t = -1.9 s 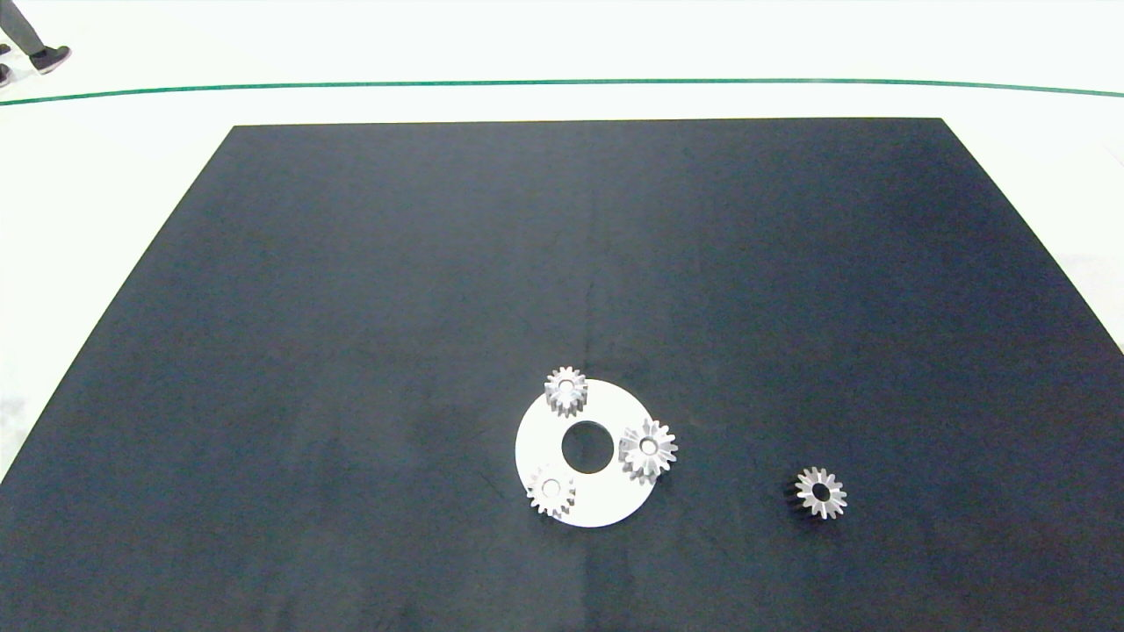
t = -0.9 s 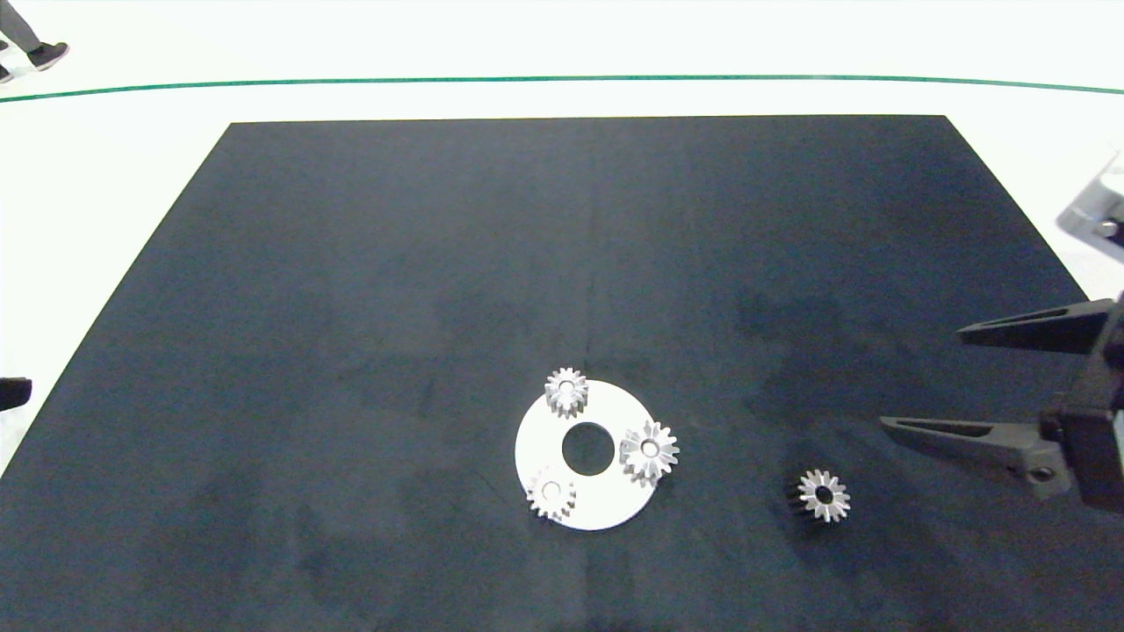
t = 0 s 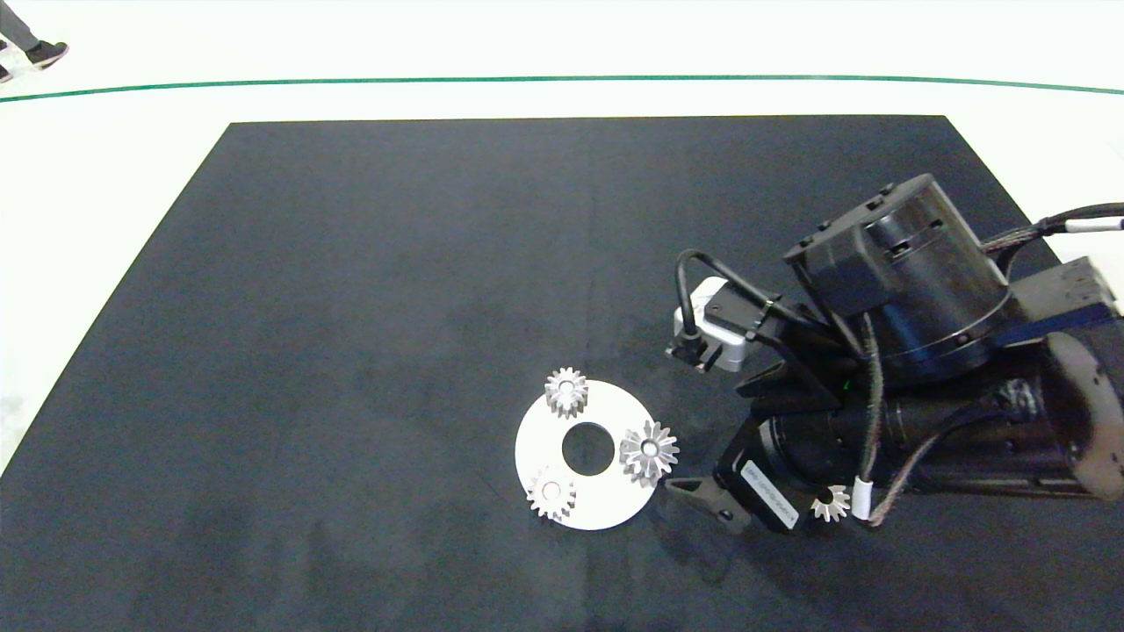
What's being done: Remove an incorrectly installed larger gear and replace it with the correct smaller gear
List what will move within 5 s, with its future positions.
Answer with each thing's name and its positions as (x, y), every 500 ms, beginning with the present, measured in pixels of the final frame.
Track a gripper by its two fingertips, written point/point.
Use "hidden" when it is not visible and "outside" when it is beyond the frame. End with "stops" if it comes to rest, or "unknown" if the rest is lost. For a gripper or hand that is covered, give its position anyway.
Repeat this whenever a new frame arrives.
large silver gear: (648, 451) (648, 451) (648, 451) (648, 451) (648, 451) (649, 452) (649, 454) (665, 450) (710, 507) (744, 575) (741, 588)
robot's right gripper: (672, 476)/(738, 386) (640, 495)/(702, 405) (621, 469)/(686, 387) (614, 468)/(671, 397) (621, 467)/(666, 409) (627, 465)/(663, 419) (631, 468)/(657, 433) (650, 466)/(667, 442) (706, 519)/(716, 501) (716, 584)/(725, 565) (718, 597)/(727, 578)

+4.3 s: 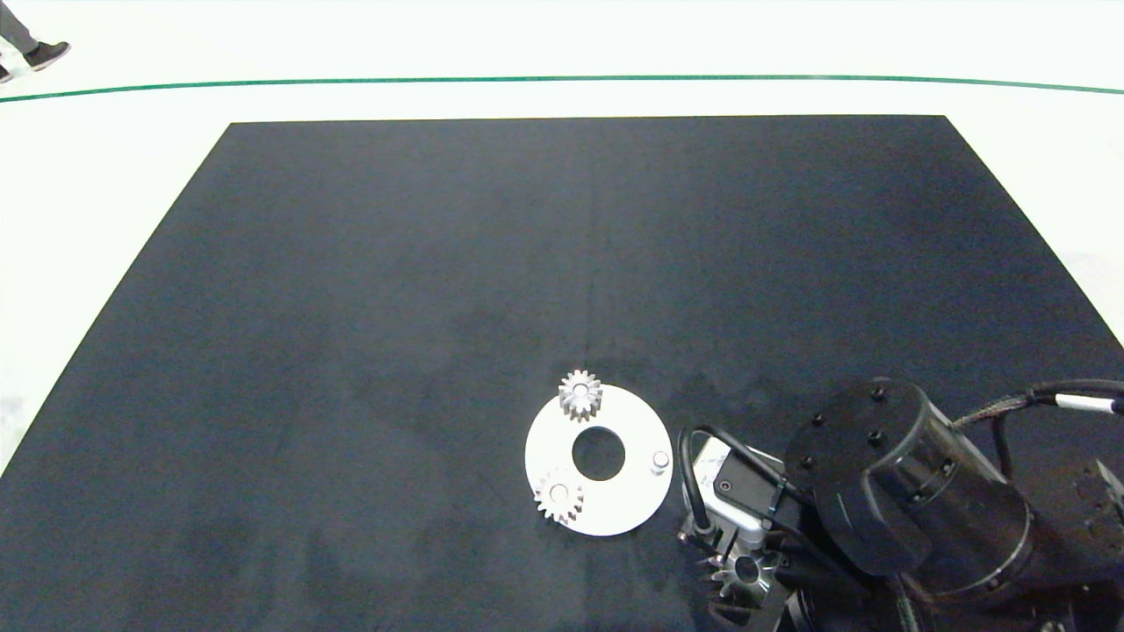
large silver gear: (745, 569) (742, 582) (740, 595) stops
robot's right gripper: (723, 574)/(732, 554) (717, 596)/(726, 576) (720, 601)/(729, 582) outside/(751, 542) outside/(772, 515) (800, 535)/(872, 461) (764, 504)/(836, 445) (762, 501)/(822, 455) (784, 512)/(833, 471) (792, 510)/(829, 479) (797, 505)/(824, 481)

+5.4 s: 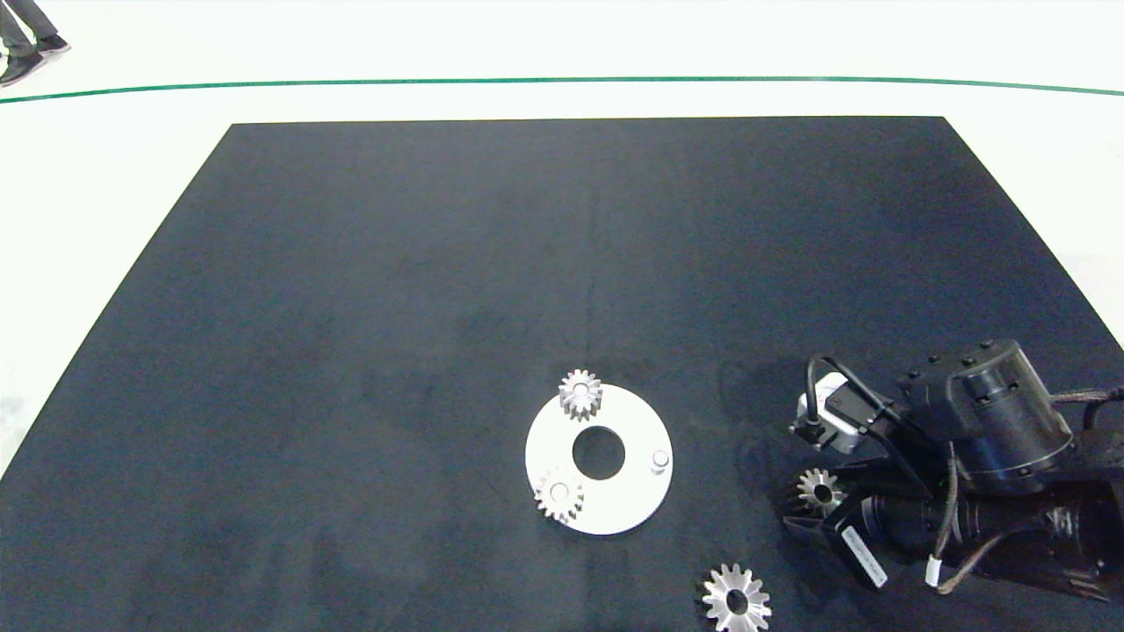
robot's right gripper: (807, 498)/(824, 482) (812, 493)/(821, 484) (817, 494)/(818, 493) (814, 490)/(814, 490) (777, 522)/(850, 460) (781, 520)/(846, 465) (787, 515)/(841, 470) (790, 510)/(837, 471) (786, 508)/(832, 469) (782, 503)/(829, 460) (799, 499)/(847, 462)

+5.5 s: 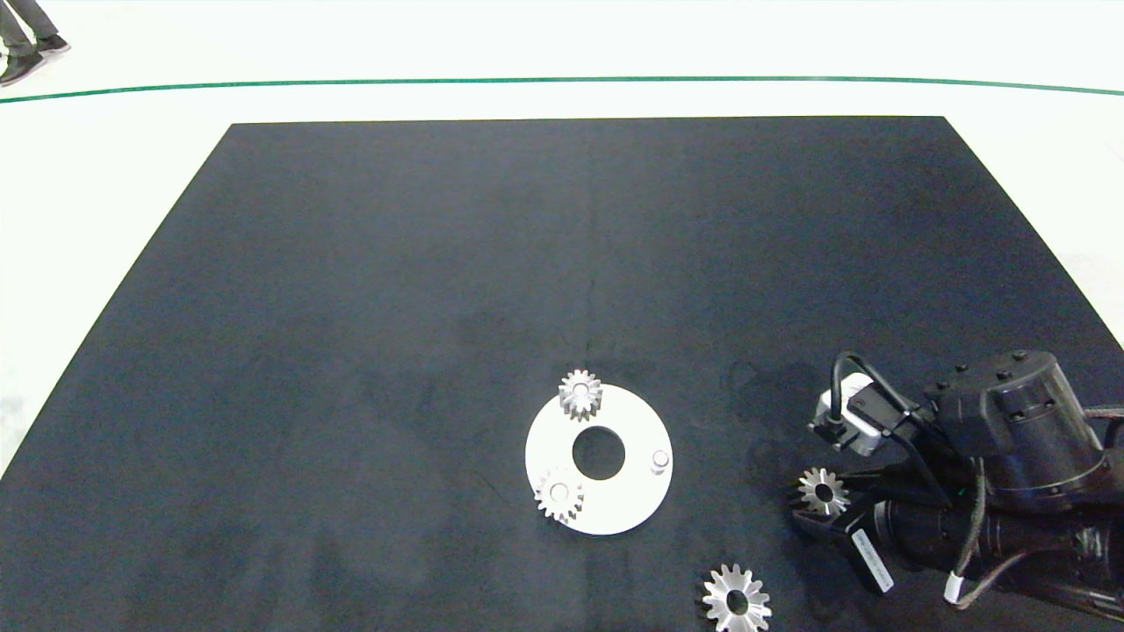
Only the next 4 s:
small silver gear: (822, 492) (814, 491) (778, 460) (707, 441) (664, 448) (662, 451) (661, 454) (660, 458) (659, 463)
robot's right gripper: (800, 507)/(840, 475) (799, 503)/(826, 480) (769, 473)/(788, 455) (698, 451)/(717, 431) (655, 457)/(674, 436) (660, 457)/(678, 437) (655, 461)/(674, 441) (623, 495)/(696, 418) (649, 419)/(739, 356)

